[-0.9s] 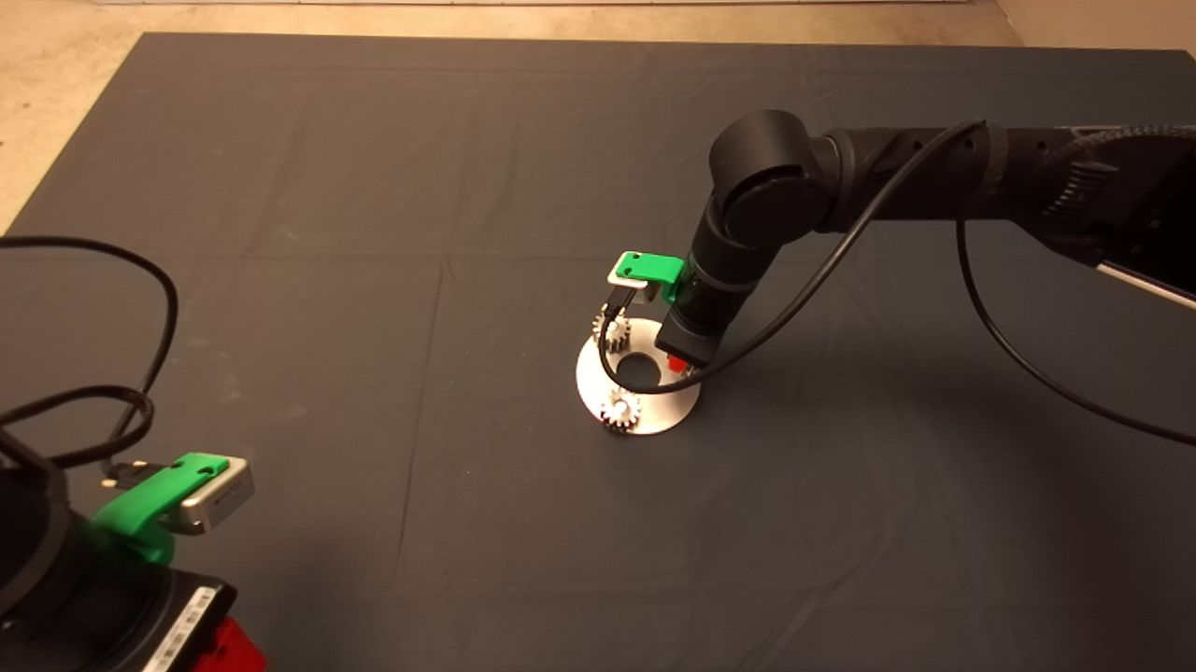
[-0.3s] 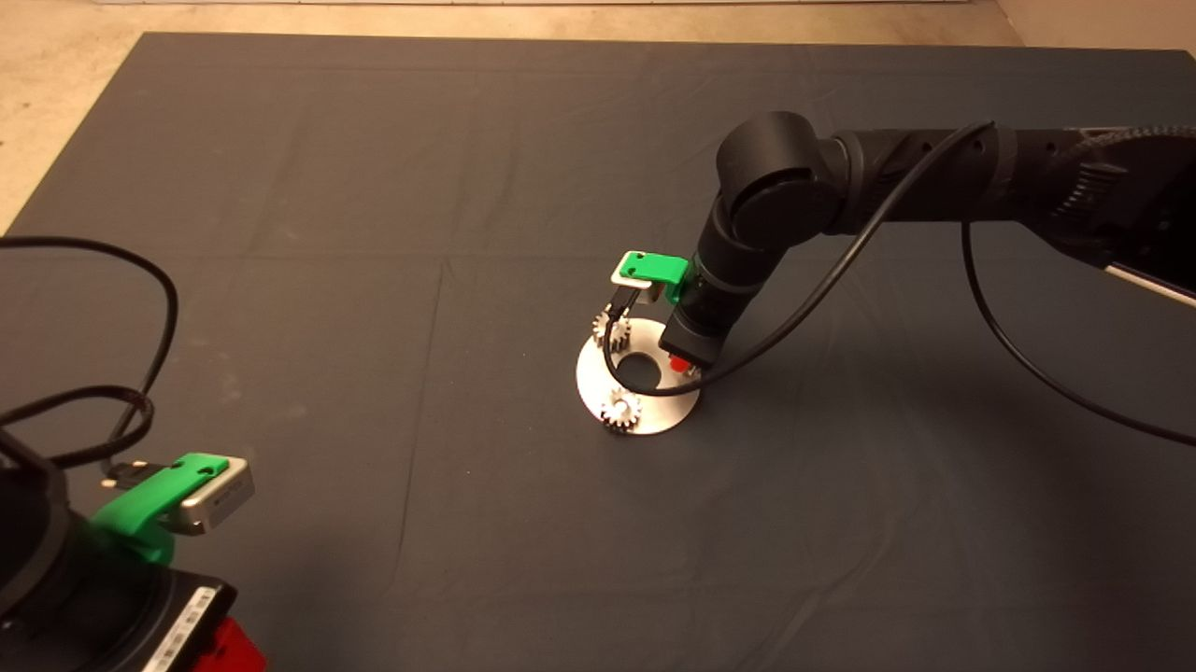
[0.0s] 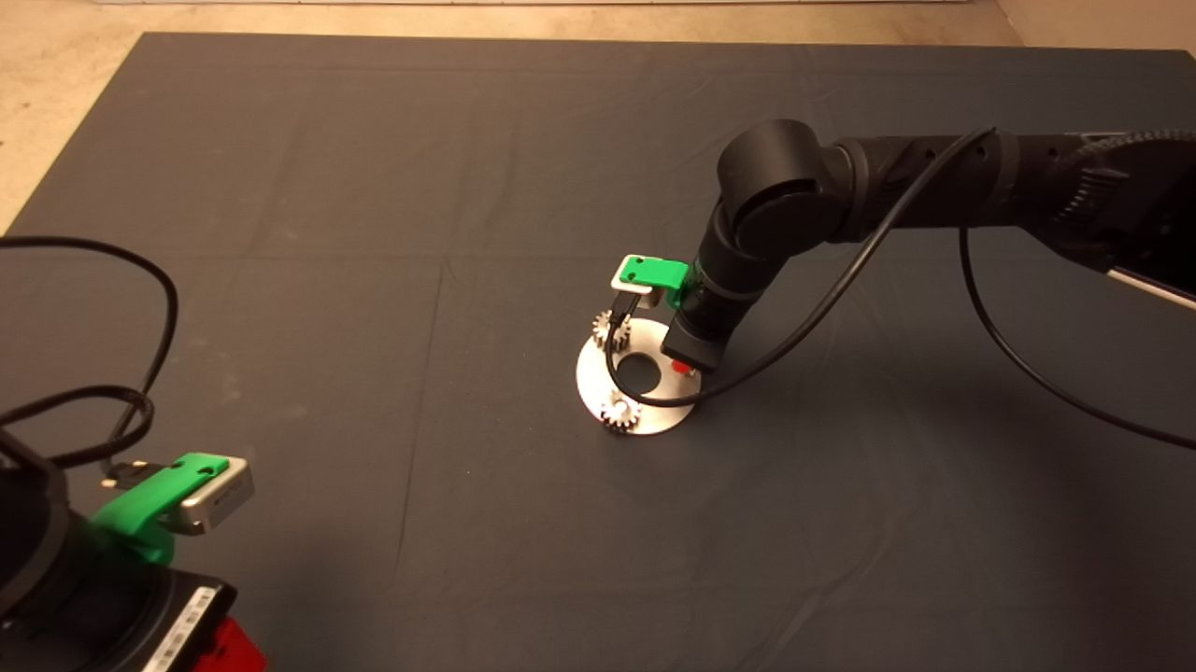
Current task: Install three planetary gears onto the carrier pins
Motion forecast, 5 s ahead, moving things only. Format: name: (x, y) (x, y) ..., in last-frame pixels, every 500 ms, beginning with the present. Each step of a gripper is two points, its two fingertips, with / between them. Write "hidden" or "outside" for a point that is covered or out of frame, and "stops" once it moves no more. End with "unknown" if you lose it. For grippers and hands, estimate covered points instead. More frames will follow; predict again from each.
robot's right gripper: (684, 361)/(695, 336) (686, 358)/(697, 334) (685, 353)/(697, 330) (683, 355)/(694, 331) (683, 355)/(695, 331) (687, 356)/(699, 333) (696, 361)/(708, 338) (696, 361)/(708, 337) (696, 366)/(709, 339) (690, 358)/(707, 322) (789, 352)/(830, 316)

